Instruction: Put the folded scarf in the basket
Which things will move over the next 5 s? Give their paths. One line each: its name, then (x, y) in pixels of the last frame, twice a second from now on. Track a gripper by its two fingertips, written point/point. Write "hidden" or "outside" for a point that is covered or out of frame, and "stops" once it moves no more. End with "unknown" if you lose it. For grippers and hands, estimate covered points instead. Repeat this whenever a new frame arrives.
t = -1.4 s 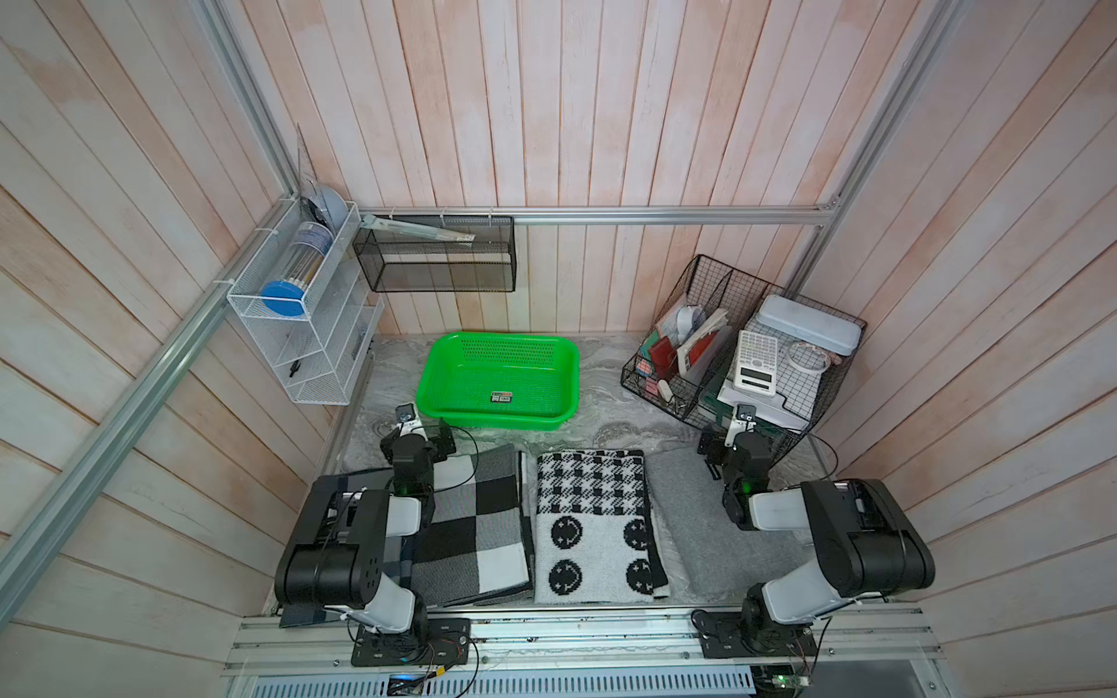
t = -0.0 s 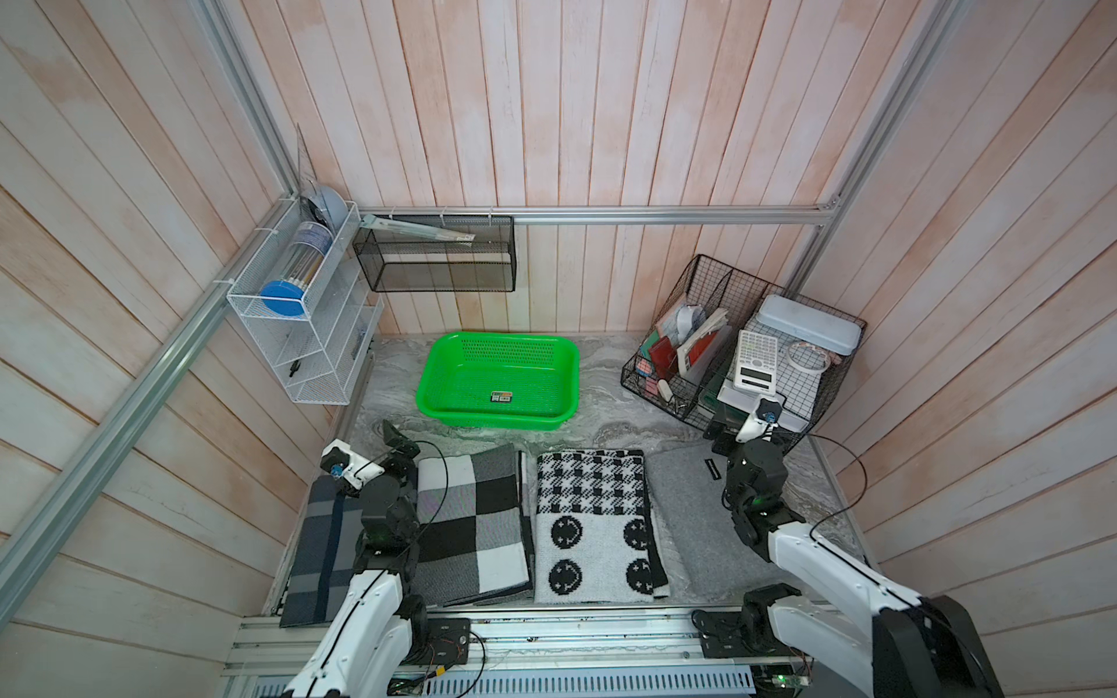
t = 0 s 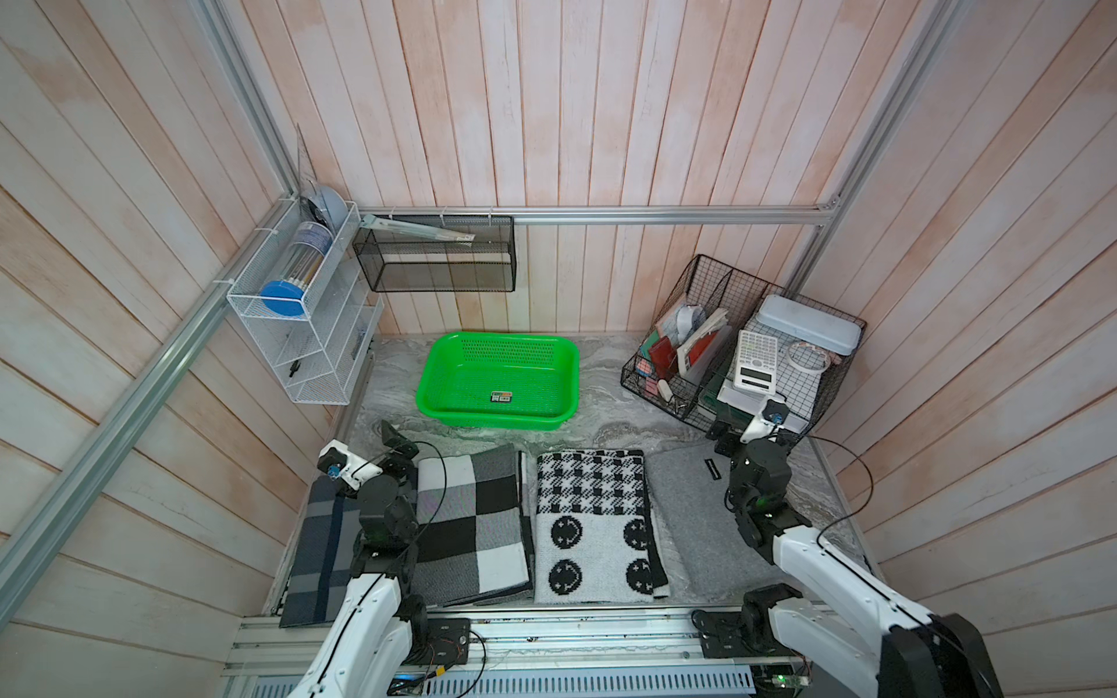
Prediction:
robot's left gripper: (348, 456)/(385, 423) (343, 488)/(381, 452) (455, 451)/(501, 441) (484, 478)/(530, 476) (505, 510)/(537, 481) (516, 508)/(546, 478) (525, 502)/(558, 483) (526, 484)/(569, 495) (529, 471)/(571, 497) (533, 467)/(572, 499) (517, 455)/(560, 478)
robot's right gripper: (727, 405)/(774, 422) (743, 428)/(779, 454) (664, 478)/(687, 484) (647, 545)/(661, 547) (639, 552)/(653, 554) (641, 553)/(642, 553) (657, 546)/(659, 546) (669, 544)/(670, 544) (664, 532)/(685, 534) (650, 543)/(681, 548) (636, 546)/(665, 554)

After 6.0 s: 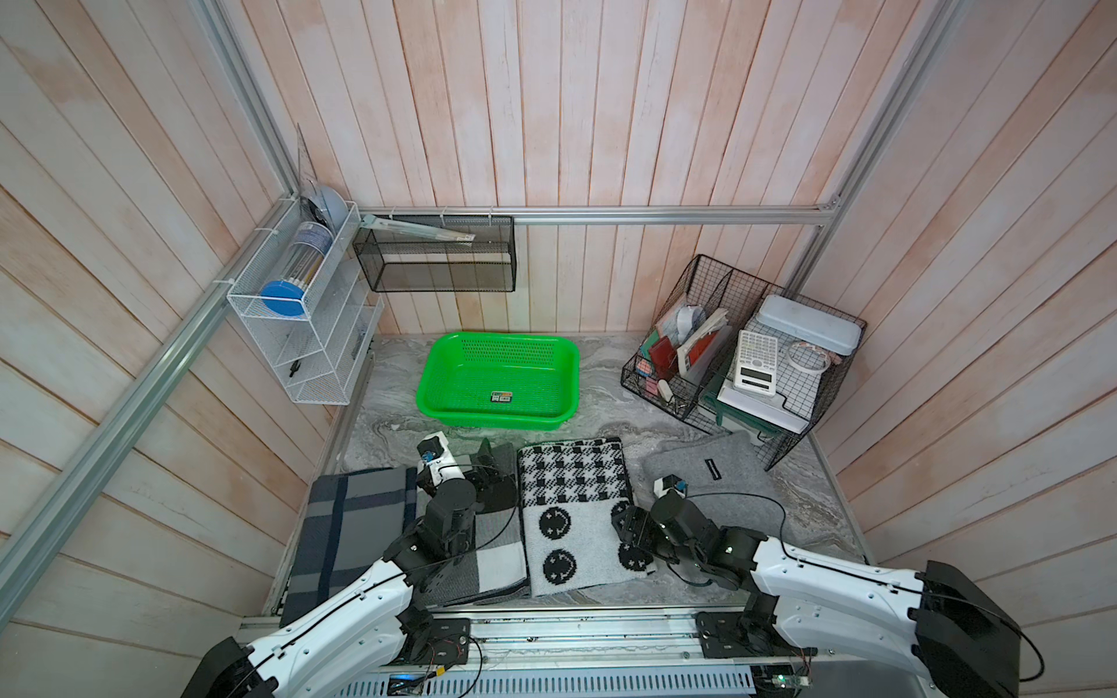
houndstooth and smiley patterned scarf: (581, 513) (581, 513) (581, 513) (605, 496) (622, 490) (630, 493) (631, 495) (630, 496) (620, 494) (604, 503) (606, 503)
robot's left gripper: (442, 455)/(486, 441) (444, 457)/(483, 441) (485, 477)/(518, 463) (500, 489)/(530, 473) (526, 514)/(554, 492) (552, 556)/(574, 527) (601, 561)/(610, 535) (589, 525)/(590, 523) (549, 490)/(551, 489) (516, 514)/(548, 501) (525, 531)/(554, 510)
robot's right gripper: (615, 520)/(644, 534) (620, 485)/(650, 498) (597, 468)/(626, 479) (620, 458)/(623, 459) (662, 458)/(664, 459) (671, 458)/(674, 460) (673, 461)/(676, 463) (680, 480)/(683, 482) (668, 508)/(674, 512) (679, 489)/(712, 504) (674, 472)/(701, 491)

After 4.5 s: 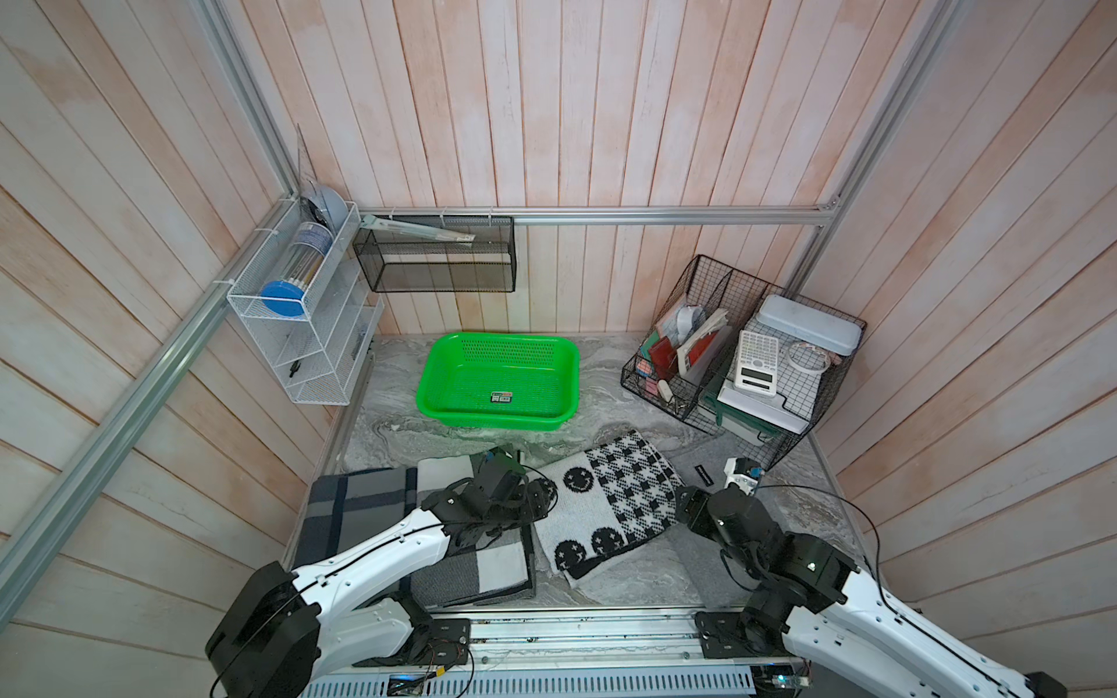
houndstooth and smiley patterned scarf: (604, 503) (606, 503) (606, 503) (601, 484) (596, 466) (582, 439) (542, 388) (518, 364) (509, 360) (508, 372) (508, 379)
robot's left gripper: (516, 514)/(548, 501) (525, 531)/(554, 510) (533, 529)/(560, 505) (549, 517)/(569, 498) (558, 493)/(561, 491) (521, 439)/(524, 438) (481, 378)/(485, 377) (462, 358)/(466, 357) (461, 344)/(465, 344) (433, 359)/(471, 357) (416, 399)/(459, 394)
robot's right gripper: (679, 489)/(712, 504) (674, 472)/(701, 491) (661, 471)/(688, 488) (654, 476)/(675, 488) (663, 466)/(666, 467) (651, 426)/(653, 427) (607, 376)/(610, 377) (570, 353)/(572, 354) (561, 362)/(565, 363) (549, 366)/(572, 372) (556, 391)/(582, 393)

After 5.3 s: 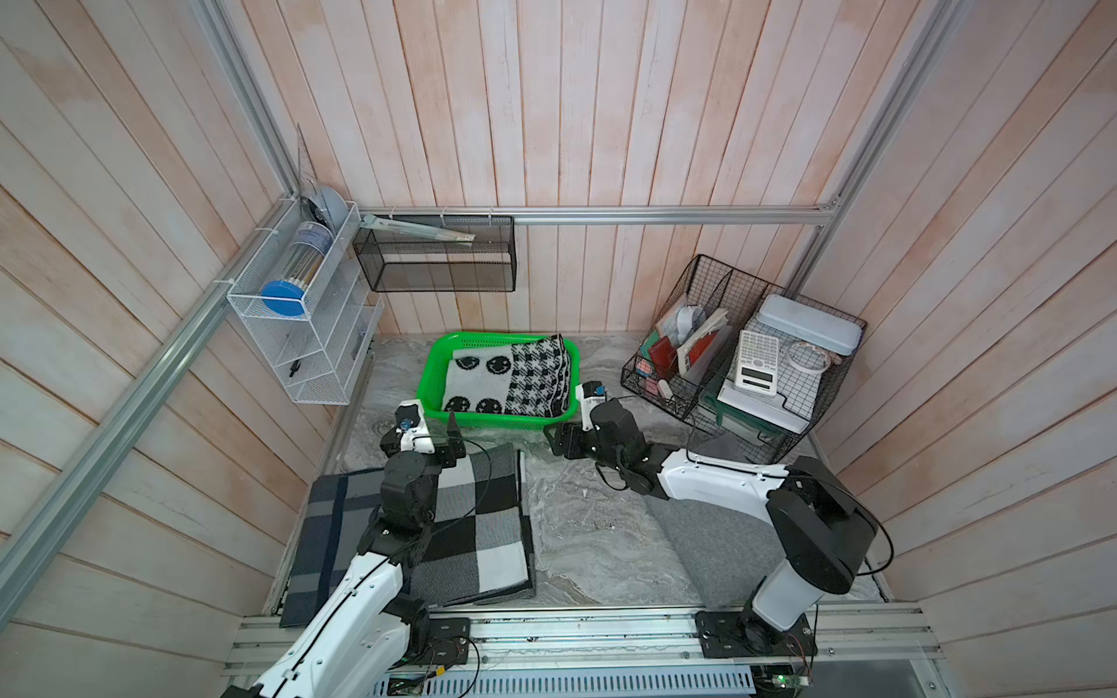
black, grey and white checked scarf: (469, 525) (469, 525) (469, 525) (469, 525) (469, 525) (469, 525) (532, 523) (538, 525) (538, 525) (541, 538) (546, 549)
robot's left gripper: (405, 420)/(452, 414) (399, 442)/(445, 436) (397, 448)/(440, 441) (399, 447)/(442, 441) (385, 425)/(430, 406) (418, 456)/(447, 427) (449, 460)/(484, 441) (462, 480)/(496, 458) (448, 532)/(481, 499) (461, 535)/(482, 518) (471, 513)/(493, 497)
robot's right gripper: (544, 430)/(570, 428) (530, 463)/(555, 462) (514, 472)/(541, 473) (502, 472)/(530, 474) (491, 467)/(517, 470) (512, 475)/(514, 476) (588, 488)/(591, 489) (606, 483)/(634, 487) (589, 472)/(613, 473) (610, 495)/(612, 496) (626, 531)/(639, 532)

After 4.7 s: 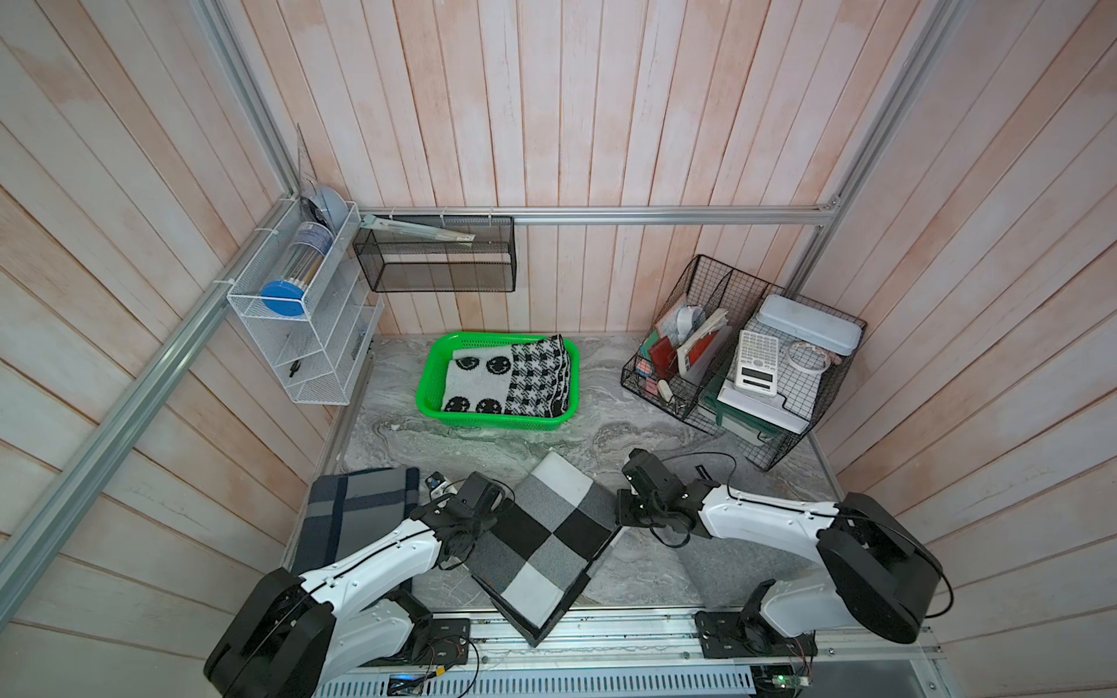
black, grey and white checked scarf: (543, 544) (549, 552) (550, 553) (550, 553) (568, 537) (578, 529) (575, 531) (570, 527) (558, 487) (529, 407) (521, 375)
robot's left gripper: (466, 527)/(485, 512) (461, 507)/(498, 481) (444, 522)/(478, 492) (442, 530)/(477, 499) (446, 527)/(481, 497) (474, 521)/(511, 498) (488, 515)/(513, 497) (504, 511)/(506, 509) (484, 460)/(487, 458) (459, 381)/(462, 379) (458, 344)/(461, 342)
robot's right gripper: (617, 512)/(619, 512) (628, 517)/(652, 519) (596, 482)/(621, 482) (575, 485)/(590, 485) (615, 477)/(617, 477) (612, 482)/(629, 486) (603, 484)/(622, 487) (607, 488)/(609, 488) (601, 453)/(605, 454) (577, 383)/(580, 383) (564, 344)/(567, 346)

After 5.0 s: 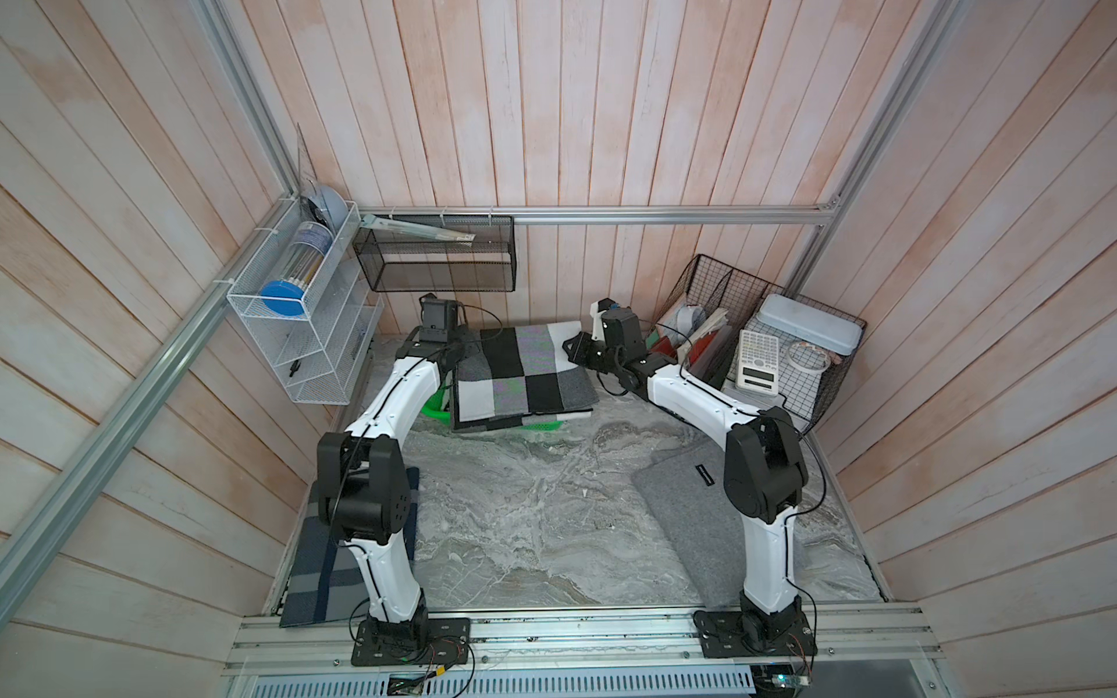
plain grey scarf: (724, 522) (724, 522) (724, 522) (724, 522) (724, 522) (724, 522) (724, 522) (724, 522) (724, 522) (681, 523) (606, 517)
robot's left gripper: (458, 343)/(461, 341) (454, 332)/(457, 331) (427, 340)/(461, 325) (498, 407)/(533, 388) (606, 523)/(644, 511) (658, 545)/(685, 532) (672, 539)/(673, 538) (620, 520)/(640, 510) (667, 537)/(687, 528) (624, 510)/(625, 510) (513, 501)/(552, 483)
robot's right gripper: (563, 344)/(566, 346) (554, 346)/(557, 348) (545, 340)/(568, 350) (642, 399)/(673, 408) (707, 473)/(739, 489) (719, 495)/(749, 513) (717, 498)/(747, 517) (707, 499)/(737, 518) (706, 499)/(736, 517) (699, 497)/(729, 515) (669, 505)/(700, 518)

